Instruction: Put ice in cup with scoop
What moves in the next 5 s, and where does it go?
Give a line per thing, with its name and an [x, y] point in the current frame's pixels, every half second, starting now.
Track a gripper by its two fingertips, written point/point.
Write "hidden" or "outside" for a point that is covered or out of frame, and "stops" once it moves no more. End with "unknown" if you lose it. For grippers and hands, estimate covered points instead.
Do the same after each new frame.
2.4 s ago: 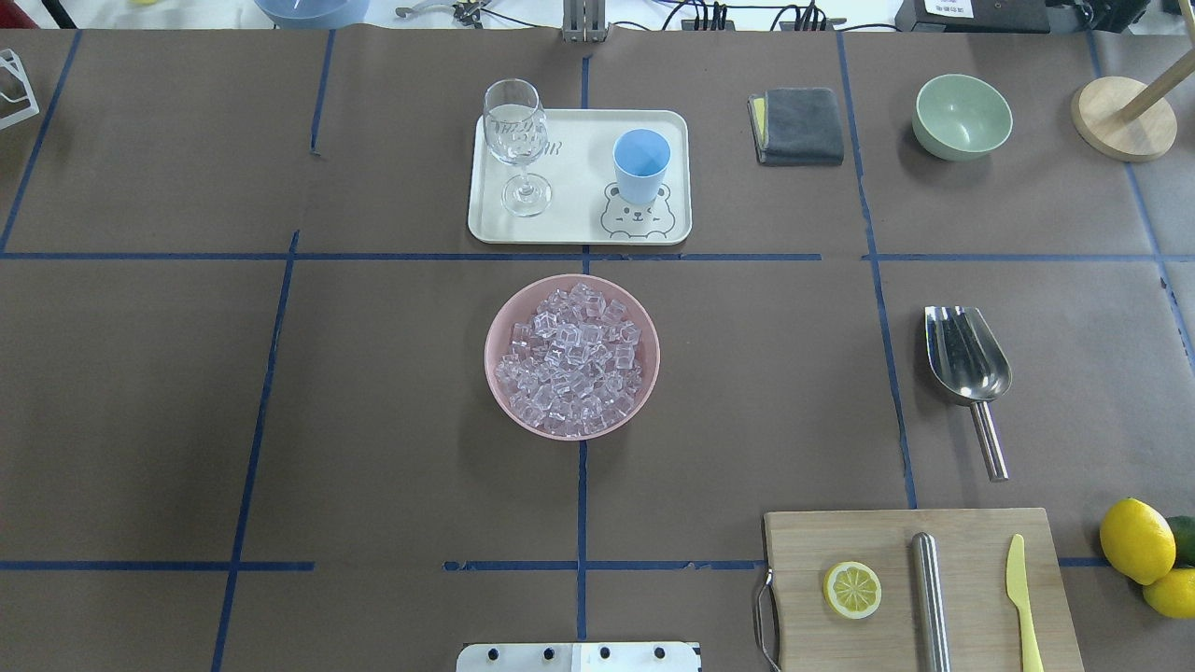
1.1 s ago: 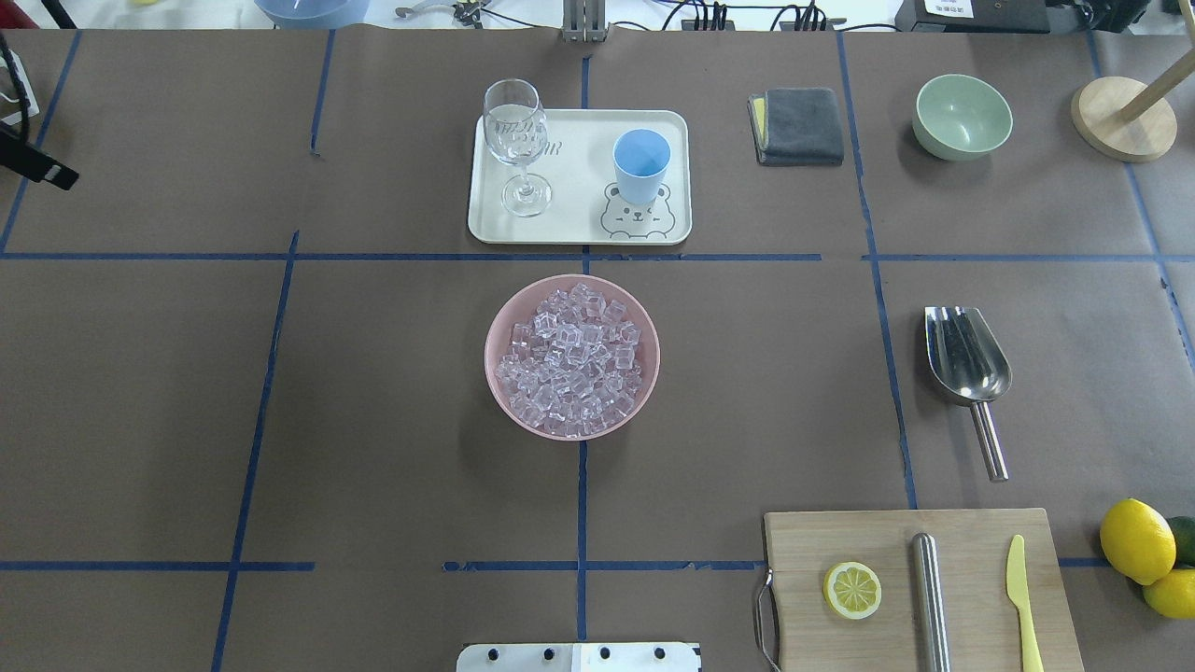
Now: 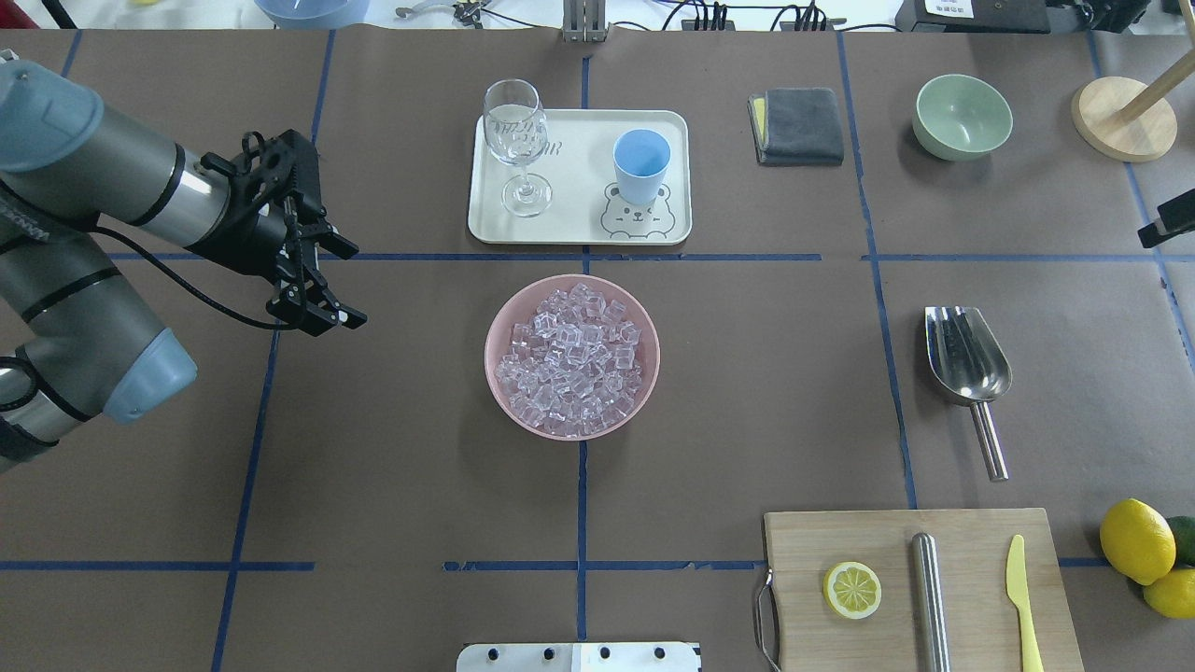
metal scoop: [969, 371] [969, 371] [969, 371] [969, 371] [969, 371] [969, 371] [969, 369] [986, 324] [983, 236] [960, 191] [916, 180]
robot's left gripper: [352, 255]/[359, 318] [367, 275]/[366, 340] [372, 282]/[371, 347] [377, 290]/[375, 355] stops
robot's right gripper: [1141, 243]/outside [1022, 275]/[1090, 284] [963, 380]/[1035, 388] [946, 441]/[1020, 444] [957, 457]/[1011, 455] [962, 458]/[999, 455] [972, 454]/[988, 453] [987, 393]/[1003, 393] [993, 329]/[1008, 325] [981, 291]/[995, 285] [949, 280]/[963, 271]

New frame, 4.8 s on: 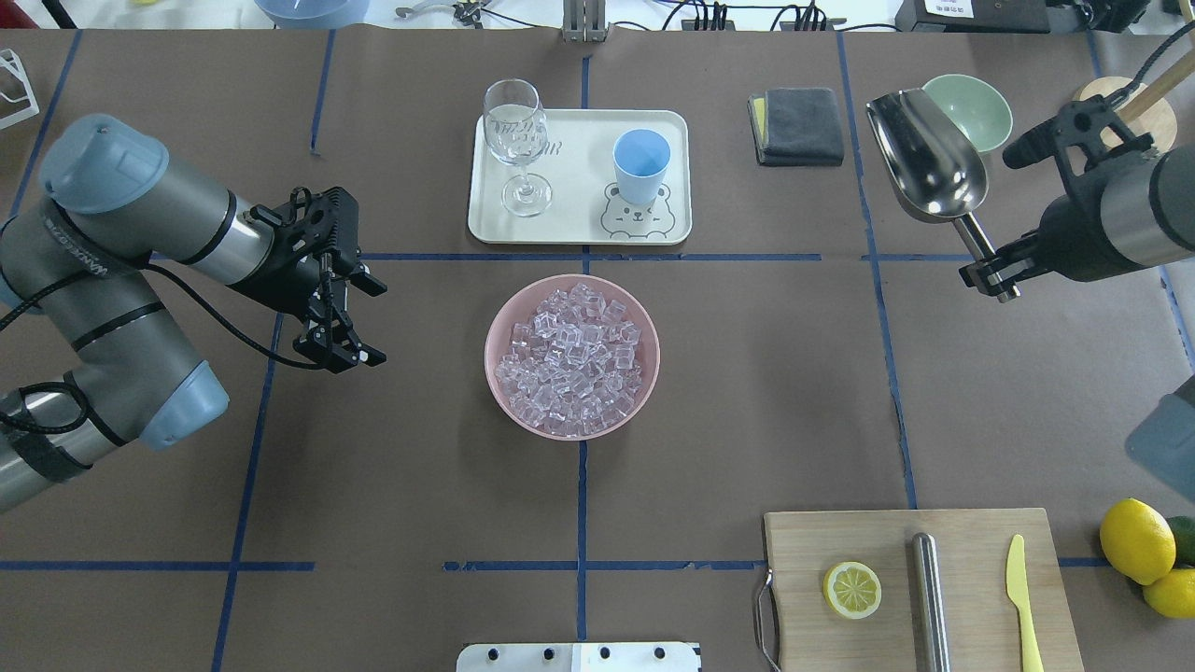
metal scoop: [937, 174] [868, 194] [802, 216] [779, 236] [771, 261] [737, 291] [717, 308] hidden [700, 314] [687, 313] [668, 312]
robot's left gripper: [381, 296]/[380, 359] [383, 295]/[382, 359] [382, 296]/[381, 359] [395, 301]/[393, 364] [419, 319]/[415, 383] [430, 326]/[426, 390] [442, 332]/[437, 396] [459, 326]/[452, 392] [466, 329]/[462, 394] [473, 336]/[470, 400] [478, 334]/[474, 399]
robot's right gripper: [962, 278]/[977, 269] [919, 282]/[933, 270] [876, 288]/[888, 272] [876, 295]/[884, 276] [880, 290]/[883, 270] [861, 270]/[860, 249] [795, 294]/[793, 274] [792, 297]/[789, 277] [789, 293]/[786, 273] [774, 281]/[771, 262] [755, 280]/[752, 261]

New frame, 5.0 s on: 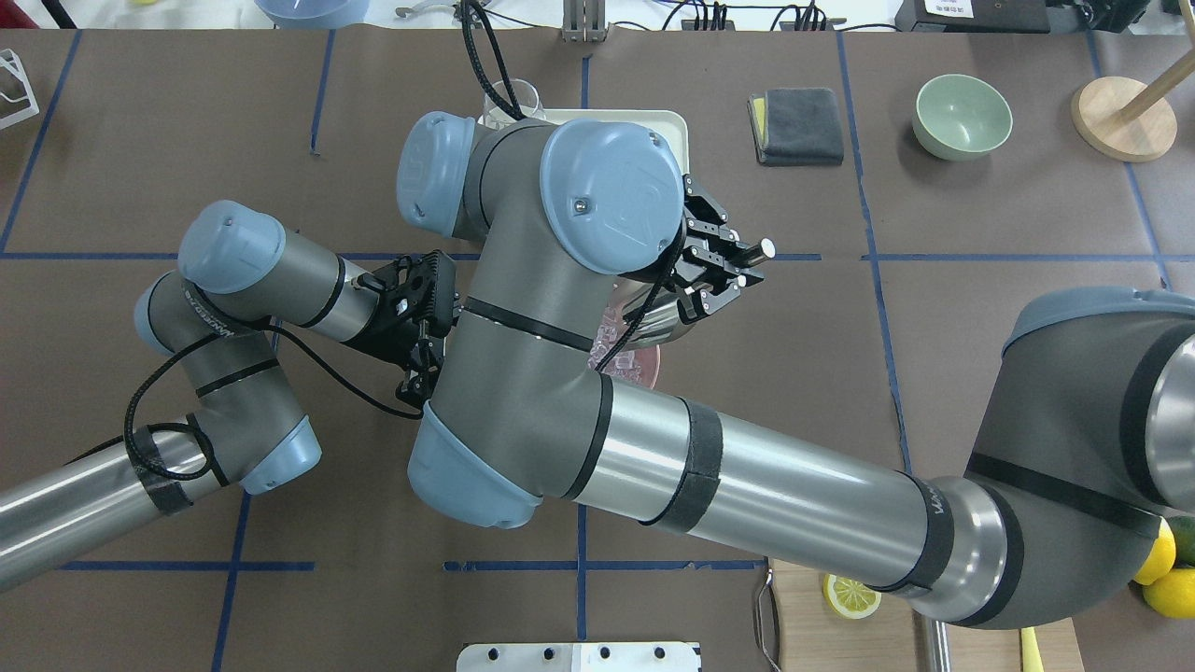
metal scoop: [668, 312] [664, 335] [654, 345] [644, 351] [634, 356] [624, 360] [618, 363] [618, 362] [614, 355] [606, 344] [609, 328]
robot's right gripper: [755, 279]/[752, 260] [754, 297]/[750, 279] [745, 309]/[741, 291] [732, 315]/[728, 297] [722, 321]/[717, 304] [724, 325]/[719, 309] [731, 330]/[727, 313] [724, 338]/[721, 322] [710, 345]/[708, 328] [702, 348]/[700, 332] [707, 340]/[706, 323]

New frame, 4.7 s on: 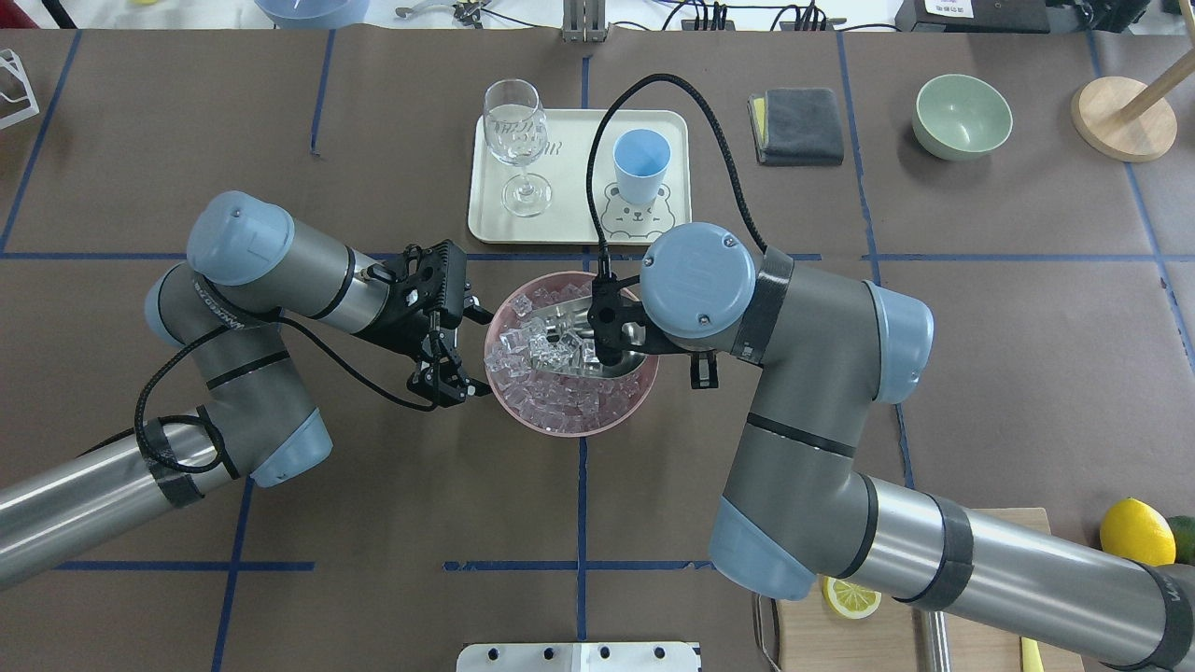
metal scoop: [603, 340] [613, 320] [629, 280] [645, 238] [709, 185] [795, 129] [769, 148] [739, 161] hidden hidden hidden
robot's left gripper: [489, 324]/[486, 390] [489, 324]/[485, 390] [476, 309]/[475, 374] [392, 231]/[400, 294] [261, 141]/[286, 201] [77, 96]/[124, 150] outside outside stops
robot's right gripper: [701, 345]/[700, 328] [710, 337]/[709, 321] [712, 311]/[714, 295] [745, 275]/[750, 258] [833, 230]/[843, 215] [861, 225]/[874, 212] [840, 228]/[854, 216] [790, 238]/[803, 225] [771, 229]/[785, 217] [768, 222]/[782, 209] [777, 222]/[792, 210]

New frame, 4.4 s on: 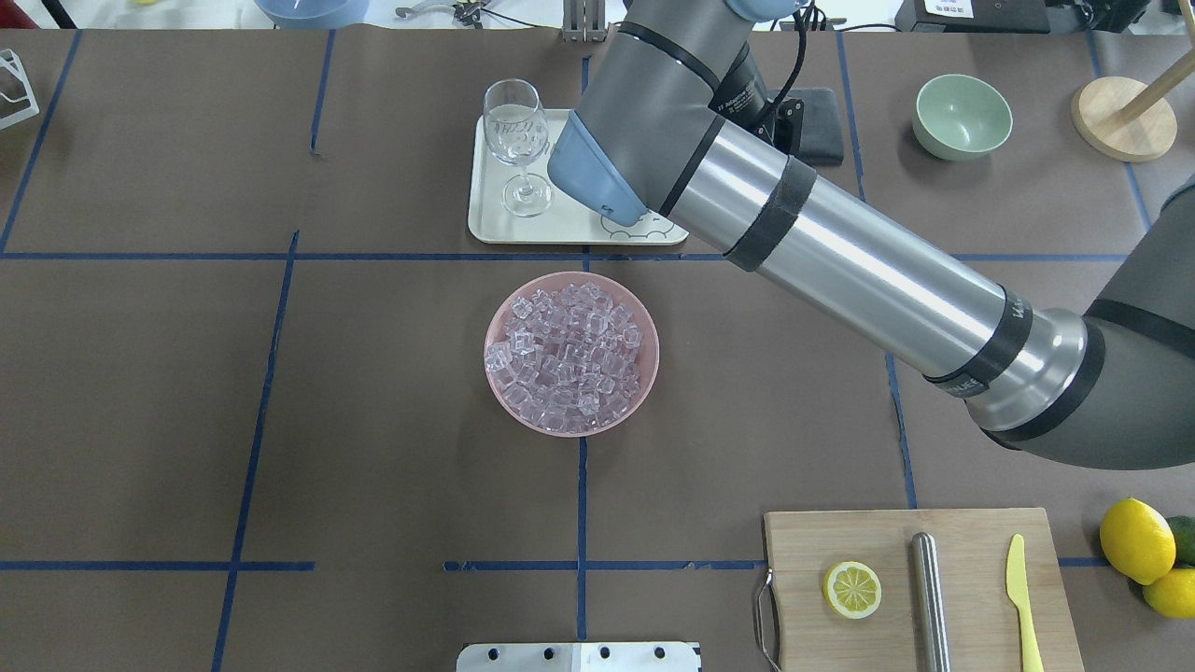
metal scoop: hidden hidden hidden hidden hidden hidden [1068, 193] [1103, 249] [1066, 317] [1033, 375] [1021, 373]
robot's right gripper: [766, 222]/[781, 210] [776, 222]/[791, 210] [779, 220]/[793, 207] [776, 214]/[791, 201] [841, 214]/[856, 202] [1007, 214]/[1027, 206] [1105, 304]/[1127, 300] [1099, 384]/[1120, 384] [1054, 449]/[1073, 450] [1034, 467]/[1052, 467] [1010, 458]/[1027, 458]

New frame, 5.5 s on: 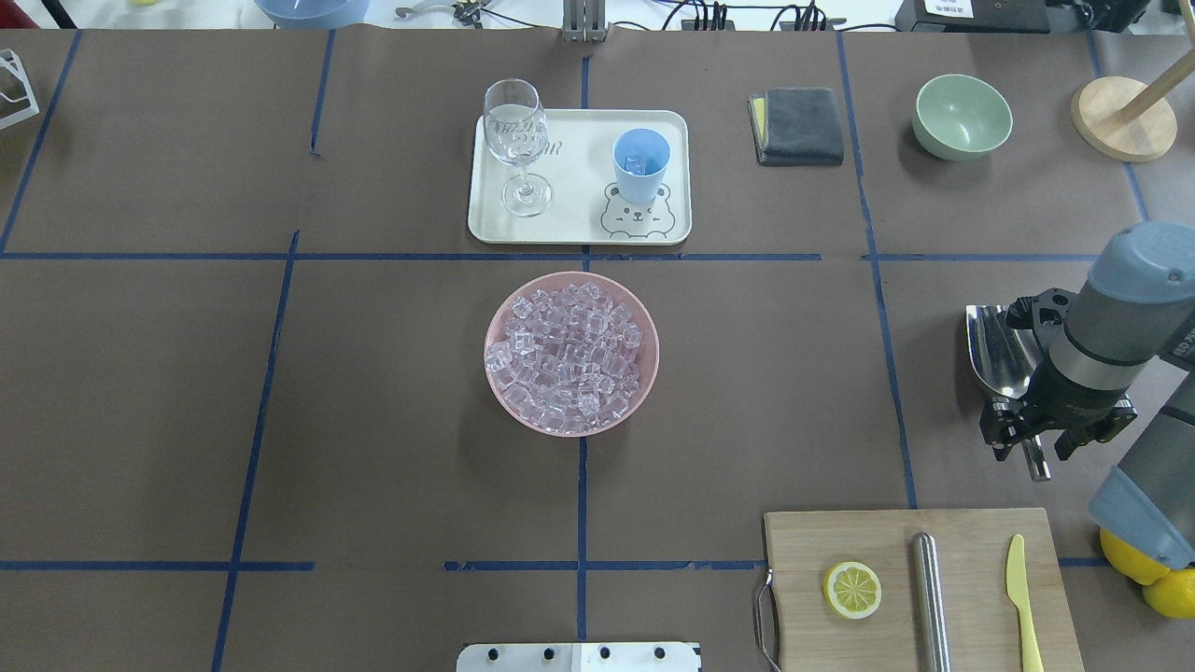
robot's right gripper: [996, 456]/[1050, 455] [985, 387]/[1063, 389] [1081, 272]/[1159, 270] outside outside outside outside outside outside stops

